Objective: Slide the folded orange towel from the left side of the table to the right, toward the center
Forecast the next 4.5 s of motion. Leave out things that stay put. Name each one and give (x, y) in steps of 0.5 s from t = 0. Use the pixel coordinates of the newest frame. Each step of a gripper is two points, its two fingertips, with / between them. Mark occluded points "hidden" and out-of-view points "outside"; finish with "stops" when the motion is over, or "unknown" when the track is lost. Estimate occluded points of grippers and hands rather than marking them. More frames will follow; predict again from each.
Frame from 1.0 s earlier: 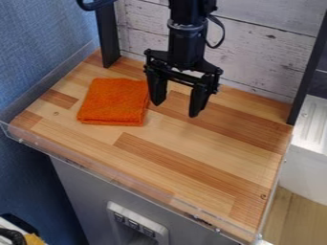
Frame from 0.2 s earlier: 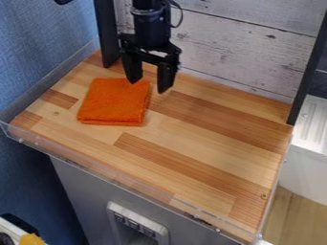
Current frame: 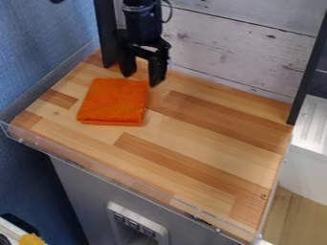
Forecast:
folded orange towel: (115, 102) (115, 102) (115, 102) (115, 102) (115, 102) (115, 102) (123, 108) (145, 115) (169, 118) (188, 121)
black robot gripper: (129, 76)/(153, 86) (117, 73)/(135, 82) (118, 85)/(123, 87) (119, 91)/(124, 93) (121, 93)/(126, 95) (123, 95)/(128, 97) (133, 104)/(137, 106) (161, 112)/(166, 113) (191, 117)/(196, 118) (215, 121)/(220, 122)

